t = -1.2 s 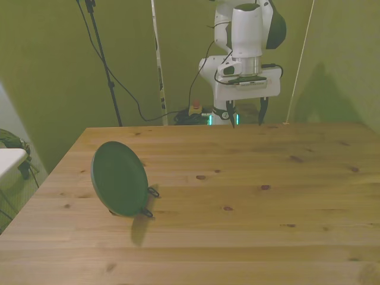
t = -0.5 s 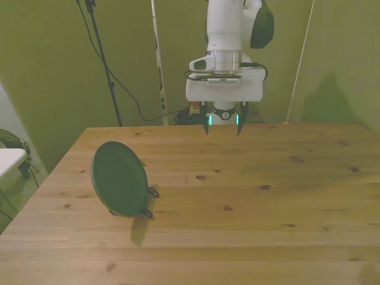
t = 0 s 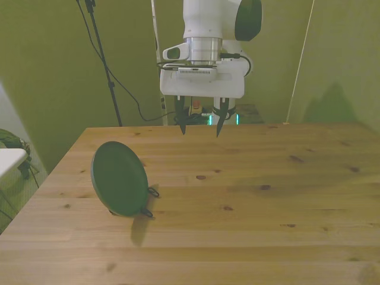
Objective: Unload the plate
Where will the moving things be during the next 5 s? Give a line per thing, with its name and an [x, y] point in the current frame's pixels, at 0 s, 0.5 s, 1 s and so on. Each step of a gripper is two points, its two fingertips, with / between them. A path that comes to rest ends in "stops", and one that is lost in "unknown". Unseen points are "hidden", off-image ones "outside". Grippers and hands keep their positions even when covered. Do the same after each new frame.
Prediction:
green plate: [119, 179] [119, 179] [119, 179] [119, 179] [119, 179] [119, 179] [119, 179] [119, 179] [119, 179] [123, 179] [134, 178]
black wire plate stand: [129, 191] [129, 191] [129, 191] [129, 191] [129, 191] [129, 191] [129, 191] [129, 191] [129, 191] [132, 192] [138, 196]
robot gripper: [183, 135]/[217, 137] [163, 131]/[197, 137] [135, 132]/[168, 143] [119, 132]/[151, 144] [101, 136]/[131, 150] [92, 141]/[124, 154] [87, 147]/[120, 158] [84, 152]/[117, 162] [90, 154]/[113, 162] [97, 155]/[105, 158] [104, 153]/[109, 154]

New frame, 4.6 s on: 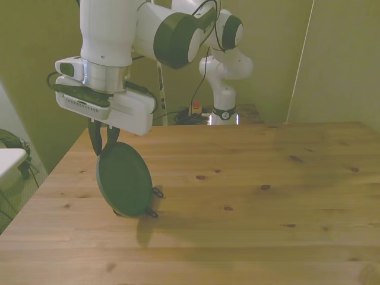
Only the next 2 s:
green plate: [125, 179] [137, 177] [183, 172] [251, 170] [264, 176]
black wire plate stand: [133, 192] [139, 197] [143, 199] stops
robot gripper: [98, 156]/[103, 157] [106, 152]/[110, 153] [150, 149]/[153, 150] [219, 157]/[222, 156] [234, 170]/[237, 169]

